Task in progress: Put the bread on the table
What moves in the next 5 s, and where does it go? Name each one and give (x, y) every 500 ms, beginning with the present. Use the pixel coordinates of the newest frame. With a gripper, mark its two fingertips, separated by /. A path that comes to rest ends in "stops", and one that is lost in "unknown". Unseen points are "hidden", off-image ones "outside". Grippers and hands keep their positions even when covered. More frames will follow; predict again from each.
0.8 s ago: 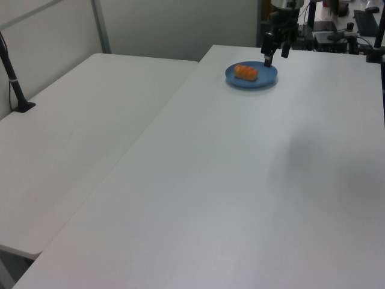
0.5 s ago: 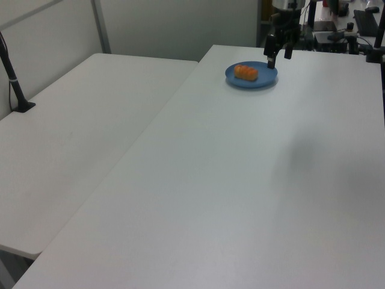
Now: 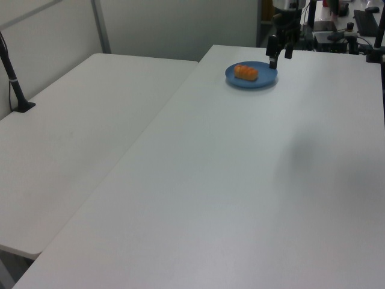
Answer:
golden twisted bread: (246, 73) (246, 73) (246, 73) (246, 73) (246, 73) (246, 73) (245, 73) (244, 70) (237, 58) (226, 60) (213, 84)
gripper: (287, 59)/(273, 68) (286, 51)/(274, 60) (272, 49)/(259, 56) (262, 53)/(248, 58) (257, 57)/(243, 63) (255, 65)/(241, 71) (250, 70)/(244, 73) (247, 67)/(245, 69) (246, 48)/(244, 49) (228, 56)/(227, 57) (214, 83)/(213, 84)

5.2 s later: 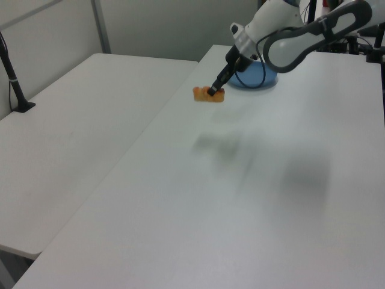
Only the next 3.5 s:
golden twisted bread: (209, 95) (209, 128) (210, 146) stops
gripper: (211, 92)/(210, 93) (211, 126)/(210, 128) (213, 144)/(212, 146) (216, 137)/(211, 151) (217, 133)/(210, 148) (233, 109)/(220, 122) (269, 80)/(256, 91) (295, 63)/(284, 72)

